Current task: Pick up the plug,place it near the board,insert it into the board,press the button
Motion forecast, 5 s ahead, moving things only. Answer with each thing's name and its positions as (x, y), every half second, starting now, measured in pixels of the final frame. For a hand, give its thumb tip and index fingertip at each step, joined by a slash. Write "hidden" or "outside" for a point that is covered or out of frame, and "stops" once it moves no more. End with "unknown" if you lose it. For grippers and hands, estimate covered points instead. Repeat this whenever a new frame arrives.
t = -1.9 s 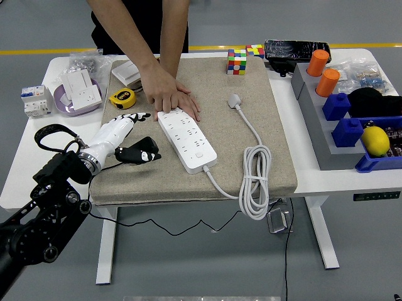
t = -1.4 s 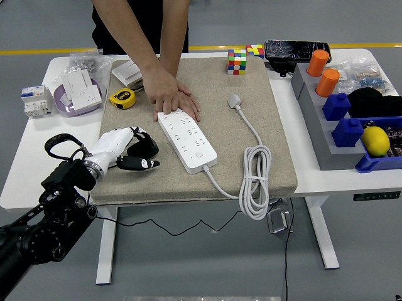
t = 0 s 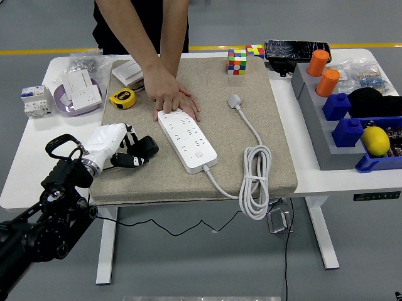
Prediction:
black power adapter plug: (143, 149) (145, 142) (168, 127) (185, 132) (178, 132) (172, 134) (169, 137) (168, 138) (165, 138) stops
white and black robot hand: (146, 161)/(137, 142) (150, 154)/(139, 135) (172, 140)/(161, 118) (187, 145)/(180, 123) (180, 144)/(173, 122) (175, 146)/(169, 124) (171, 149)/(165, 128) (170, 150)/(164, 129) (166, 149)/(160, 129) stops

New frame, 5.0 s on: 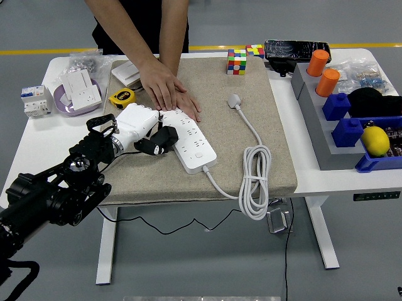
white and black robot hand: (166, 150)/(160, 129) (165, 151)/(161, 126) (165, 151)/(164, 124) (170, 151)/(164, 121) (173, 149)/(164, 117) (172, 145)/(162, 113) (171, 144)/(161, 111) (170, 143)/(159, 110) (170, 143)/(160, 111) (171, 143)/(161, 111) (171, 146)/(161, 114)

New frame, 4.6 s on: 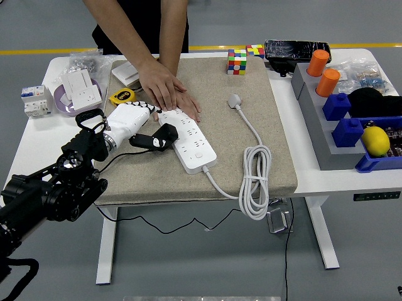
white and black robot hand: (171, 143)/(161, 112) (171, 147)/(161, 115) (178, 144)/(170, 110) (182, 128)/(171, 97) (168, 109)/(159, 91) (159, 121)/(158, 115) (165, 131)/(157, 125) (171, 136)/(163, 129) (175, 138)/(168, 130) (181, 140)/(171, 128) (188, 142)/(177, 128)

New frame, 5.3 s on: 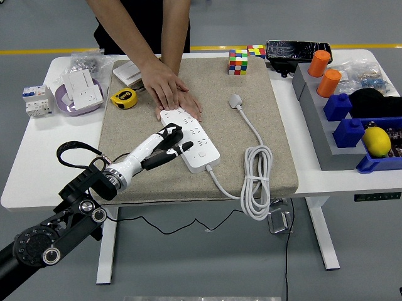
white and black robot hand: (192, 144)/(180, 128) (198, 145)/(187, 126) (201, 140)/(189, 117) (201, 132)/(188, 105) (192, 140)/(180, 115) (185, 157)/(173, 134) (193, 156)/(180, 133) (196, 154)/(183, 130) (203, 155)/(190, 130) (207, 154)/(195, 127) (211, 144)/(198, 112)

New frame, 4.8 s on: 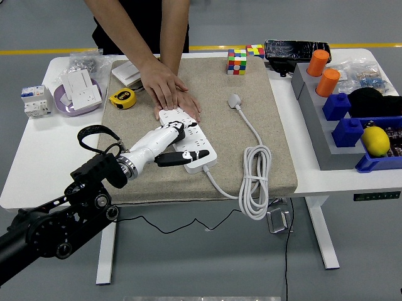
white and black robot hand: (208, 152)/(196, 124) (216, 132)/(201, 94) (198, 157)/(201, 120) (184, 178)/(194, 153) (188, 178)/(198, 155) (190, 174)/(200, 150) (190, 175)/(200, 151) (190, 176)/(200, 153) (189, 182)/(201, 155) (188, 179)/(200, 154) (197, 130)/(205, 108)

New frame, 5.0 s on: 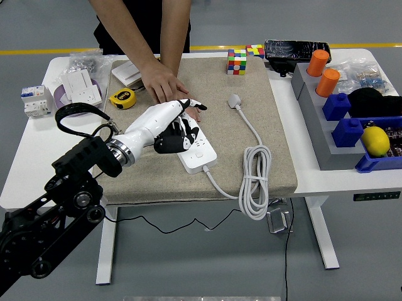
white and black robot hand: (197, 130)/(205, 108) (97, 71)/(116, 59) (51, 36)/(73, 31) (115, 78)/(125, 58) (180, 144)/(185, 109) (175, 163)/(191, 144) (179, 170)/(193, 150) (185, 176)/(198, 154) (188, 175)/(201, 154) (188, 175)/(201, 153) (186, 178)/(200, 154)

